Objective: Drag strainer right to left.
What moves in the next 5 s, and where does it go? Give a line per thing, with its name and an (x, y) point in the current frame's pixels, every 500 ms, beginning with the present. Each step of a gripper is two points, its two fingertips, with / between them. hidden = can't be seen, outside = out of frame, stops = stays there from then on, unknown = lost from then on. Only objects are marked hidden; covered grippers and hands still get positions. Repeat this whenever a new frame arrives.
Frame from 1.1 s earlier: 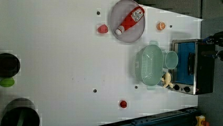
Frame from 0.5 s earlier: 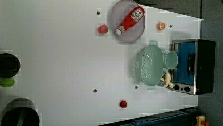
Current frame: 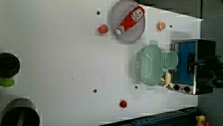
green oval strainer: (150, 65) (150, 65) (150, 65) (148, 66) (143, 67) (137, 67) (129, 67) (119, 68) (108, 68) (95, 68) (89, 68)
black robot gripper: (191, 64)/(198, 81) (171, 62)/(176, 78) (151, 61)/(154, 76) (140, 62)/(140, 77) (135, 63)/(134, 79) (128, 63)/(128, 79) (119, 63)/(119, 80) (108, 62)/(107, 79) (95, 61)/(94, 79) (80, 63)/(81, 81) (77, 66)/(80, 84)

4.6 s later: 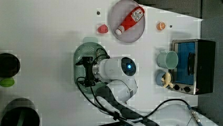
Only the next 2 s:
black robot gripper: (76, 64)/(77, 82) (78, 66)/(81, 84) (82, 68)/(88, 86) outside outside

